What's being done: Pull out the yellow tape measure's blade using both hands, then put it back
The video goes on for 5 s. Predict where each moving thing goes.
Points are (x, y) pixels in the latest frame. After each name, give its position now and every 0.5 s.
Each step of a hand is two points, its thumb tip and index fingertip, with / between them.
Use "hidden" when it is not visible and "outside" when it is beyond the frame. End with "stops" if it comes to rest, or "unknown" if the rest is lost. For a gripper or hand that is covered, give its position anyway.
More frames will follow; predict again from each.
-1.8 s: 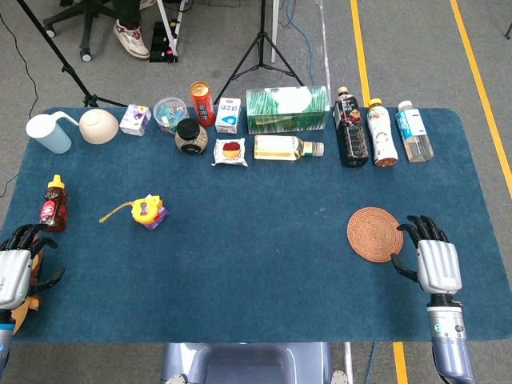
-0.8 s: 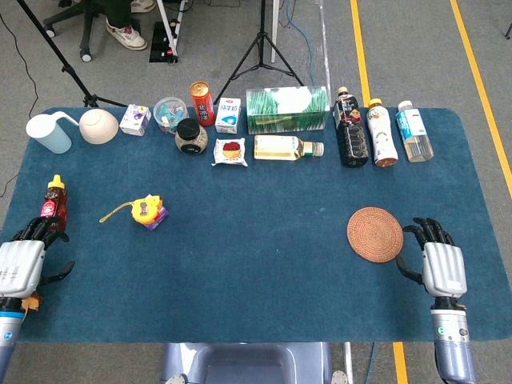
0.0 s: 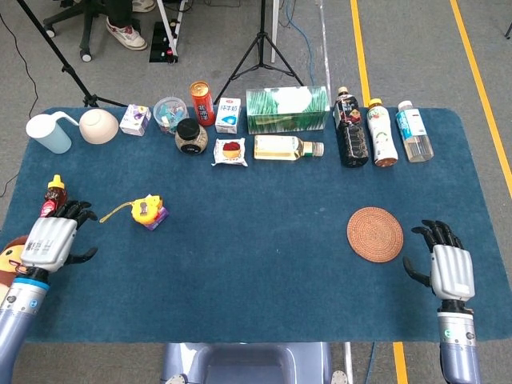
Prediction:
yellow tape measure: (146, 209) (146, 209) (146, 209) (146, 209) (146, 209) (147, 209) (146, 209) (141, 206) (121, 201) (112, 195) (111, 194)
left robot hand: (96, 249)/(96, 219) (111, 242)/(112, 208) (126, 235)/(129, 197) (136, 231)/(138, 195) (138, 230)/(140, 196) (139, 228)/(140, 198) (139, 225)/(139, 197) (135, 220)/(135, 194) (125, 213)/(125, 192) (118, 213)/(118, 194) (98, 217)/(97, 188)
right robot hand: (405, 258)/(412, 230) (405, 257)/(412, 230) (406, 257)/(413, 229) (407, 259)/(415, 231) (409, 261)/(417, 233) stops

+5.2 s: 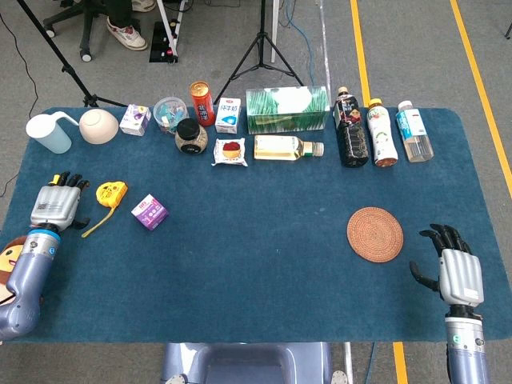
left robot hand: (89, 219)/(89, 184) (95, 211)/(95, 176) (111, 204)/(112, 173) (118, 202)/(120, 175) (116, 205)/(118, 179) (125, 208)/(128, 183) (126, 214)/(132, 186) (112, 206)/(117, 174) (99, 210)/(104, 179) (102, 214)/(108, 183) (104, 214)/(109, 186)
right robot hand: (411, 262)/(420, 233) (412, 262)/(421, 233) (415, 264)/(425, 235) (417, 264)/(428, 235) (418, 266)/(429, 235) (421, 266)/(432, 236) (420, 267)/(431, 237) (419, 266)/(430, 235) (419, 267)/(431, 234) stops

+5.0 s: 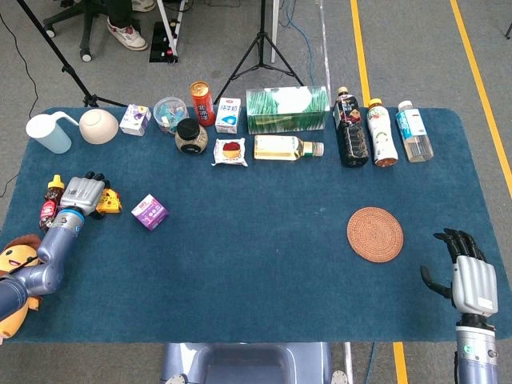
yellow tape measure: (106, 201) (109, 200) (118, 191) (141, 190) (172, 195) (201, 199) (229, 205) (247, 209) (255, 208) (262, 209) (267, 210)
left robot hand: (104, 214)/(109, 186) (105, 214)/(110, 186) (116, 205)/(121, 177) (137, 204)/(145, 175) (168, 208)/(179, 178) (196, 212)/(207, 182) (224, 219)/(235, 188) (242, 223)/(252, 191) (251, 223)/(260, 191) (257, 222)/(265, 192) (263, 225)/(270, 193)
right robot hand: (422, 267)/(434, 235) (422, 266)/(435, 234) (418, 262)/(430, 230) (390, 256)/(398, 222) (352, 253)/(357, 214) (318, 251)/(331, 203) (296, 243)/(314, 192) (287, 236)/(307, 188) (281, 234)/(300, 187) (278, 230)/(298, 184) (275, 227)/(297, 182)

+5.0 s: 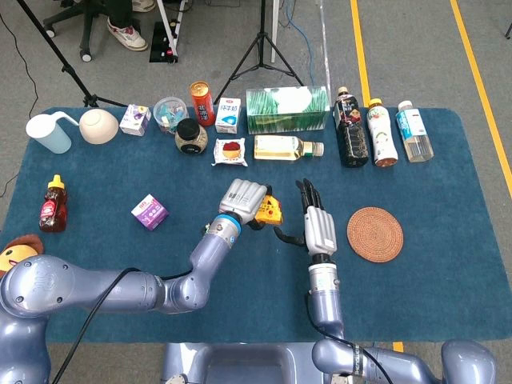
yellow tape measure: (267, 210) (266, 212) (266, 213) (263, 212) (261, 212) (256, 210) (251, 210) (250, 208) (249, 206) (244, 204) (228, 199)
left robot hand: (263, 225)/(270, 193) (262, 226)/(270, 195) (260, 226)/(267, 197) (258, 226)/(264, 196) (255, 226)/(262, 195) (250, 224)/(257, 194) (246, 223)/(253, 194) (245, 222)/(251, 192) (243, 219)/(250, 190) (239, 217)/(246, 188) (223, 213)/(229, 183)
right robot hand: (275, 227)/(297, 182) (276, 226)/(299, 180) (279, 224)/(302, 179) (284, 217)/(306, 178) (289, 215)/(310, 178) (293, 214)/(312, 181) (299, 210)/(306, 192) (303, 208)/(305, 204) (303, 208)/(305, 204) (310, 207)/(311, 202) (324, 203)/(325, 198)

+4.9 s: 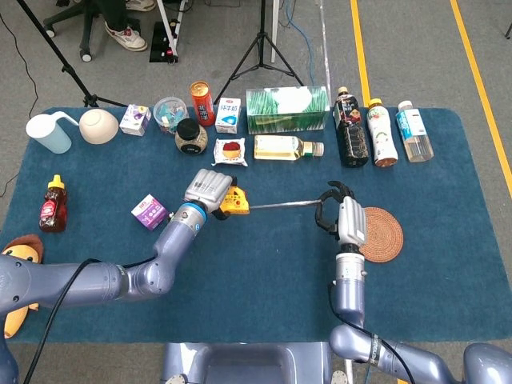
yellow tape measure: (234, 201) (204, 194) (174, 190) (172, 190) (189, 192) (206, 196) (212, 198) (192, 194) (152, 196) (128, 204) (135, 206)
left robot hand: (229, 214)/(235, 185) (199, 208)/(205, 178) (169, 204)/(176, 174) (166, 204)/(173, 174) (184, 205)/(191, 175) (201, 209)/(208, 179) (207, 211)/(215, 181) (186, 207)/(195, 177) (146, 210)/(153, 180) (122, 218)/(128, 188) (130, 220)/(135, 190)
right robot hand: (319, 204)/(321, 199) (341, 200)/(343, 195) (358, 198)/(360, 194) (356, 199)/(356, 194) (339, 202)/(340, 197) (310, 207)/(308, 202) (292, 216)/(301, 188) (301, 216)/(320, 173) (321, 214)/(337, 170) (336, 217)/(349, 172) (344, 219)/(357, 174)

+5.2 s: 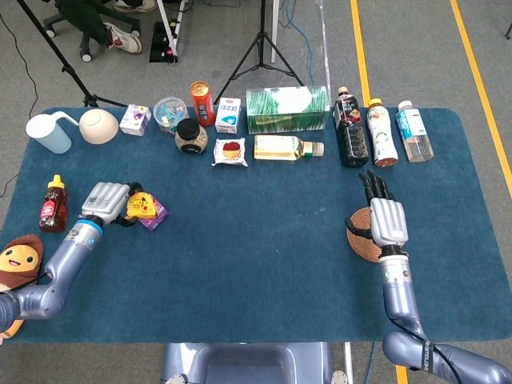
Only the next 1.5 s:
left robot hand: (137, 219)/(142, 190) (134, 224)/(142, 188) (127, 218)/(132, 174) (92, 220)/(87, 184)
right robot hand: (346, 219)/(359, 174) (350, 219)/(363, 173) (356, 217)/(369, 172) (373, 220)/(380, 188)

